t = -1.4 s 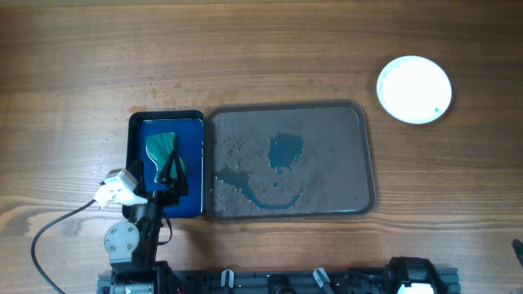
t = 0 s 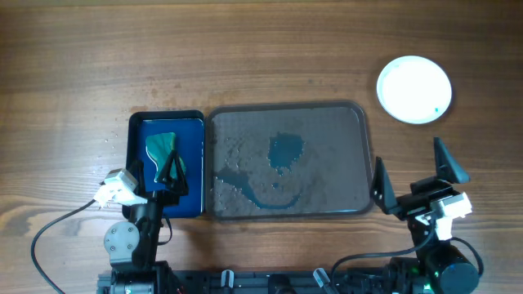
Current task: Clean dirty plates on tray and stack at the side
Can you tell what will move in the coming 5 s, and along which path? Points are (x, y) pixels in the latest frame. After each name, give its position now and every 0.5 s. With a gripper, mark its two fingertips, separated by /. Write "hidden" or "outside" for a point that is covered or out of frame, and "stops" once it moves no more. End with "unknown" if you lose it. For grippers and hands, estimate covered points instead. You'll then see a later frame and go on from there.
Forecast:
robot's right gripper: (381, 156)/(434, 138) (372, 151)/(411, 146) (367, 155)/(411, 146) stops

